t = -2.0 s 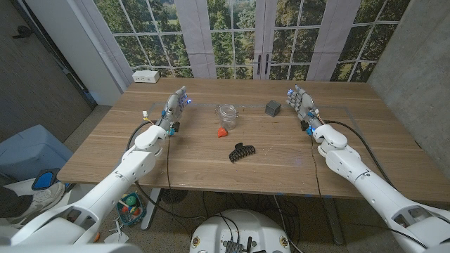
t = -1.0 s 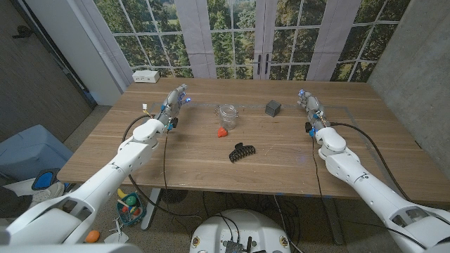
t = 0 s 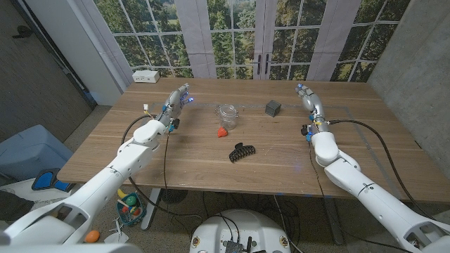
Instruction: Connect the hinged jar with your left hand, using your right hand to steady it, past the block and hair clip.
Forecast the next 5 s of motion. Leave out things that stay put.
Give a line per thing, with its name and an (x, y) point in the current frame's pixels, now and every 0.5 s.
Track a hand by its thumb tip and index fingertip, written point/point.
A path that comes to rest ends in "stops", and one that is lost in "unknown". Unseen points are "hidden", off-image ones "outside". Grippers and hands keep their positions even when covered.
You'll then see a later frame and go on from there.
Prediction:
right robot hand: (298, 96)/(299, 86) (289, 91)/(293, 86) (284, 92)/(288, 86) (277, 93)/(281, 85) (271, 95)/(274, 85) (266, 99)/(268, 88) (261, 103)/(262, 91) (257, 106)/(257, 93) (252, 108)/(253, 96) (248, 110)/(248, 98) (244, 113)/(243, 100)

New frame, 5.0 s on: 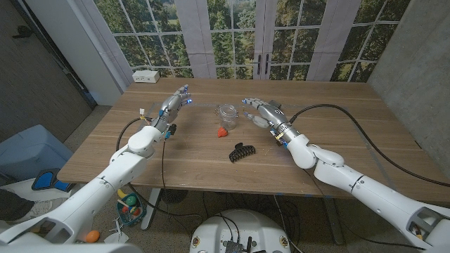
left robot hand: (188, 95)/(187, 86) (189, 96)/(187, 86) (189, 97)/(187, 86) (189, 98)/(187, 87) (188, 100)/(186, 88) (188, 100)/(186, 88) (188, 99)/(186, 87) (190, 99)/(187, 87) (195, 102)/(191, 92) (201, 107)/(195, 98) (209, 114)/(202, 103)
right robot hand: (244, 113)/(243, 100) (238, 115)/(238, 102) (237, 117)/(234, 102) (235, 119)/(230, 103) (233, 120)/(227, 104) (232, 121)/(224, 106) (231, 123)/(223, 108) stops

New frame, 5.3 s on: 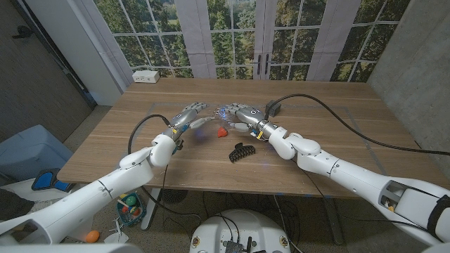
left robot hand: (214, 118)/(206, 105) (217, 119)/(211, 107) (220, 120)/(215, 109) (221, 121)/(217, 111) (221, 119)/(218, 111) (221, 115)/(219, 111) (219, 110)/(219, 111) (219, 108)/(220, 111) (220, 108)/(219, 110) (217, 105)/(213, 102) (214, 102)/(207, 94)

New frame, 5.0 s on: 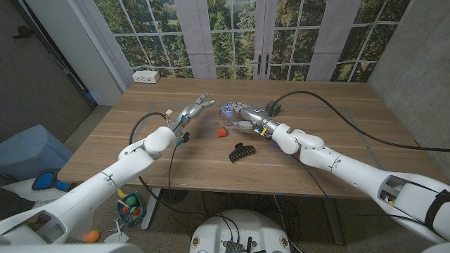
left robot hand: (214, 102)/(207, 94) (209, 96)/(204, 89) (204, 90)/(202, 83) (201, 87)/(199, 81) stops
right robot hand: (232, 123)/(227, 107) (233, 123)/(228, 107) (233, 123)/(228, 107) (234, 121)/(229, 107) (231, 111)/(231, 102) (237, 101)/(237, 94) (244, 94)/(243, 89) (253, 92)/(249, 86) (259, 94)/(256, 85) (264, 93)/(264, 83) (269, 93)/(269, 82)

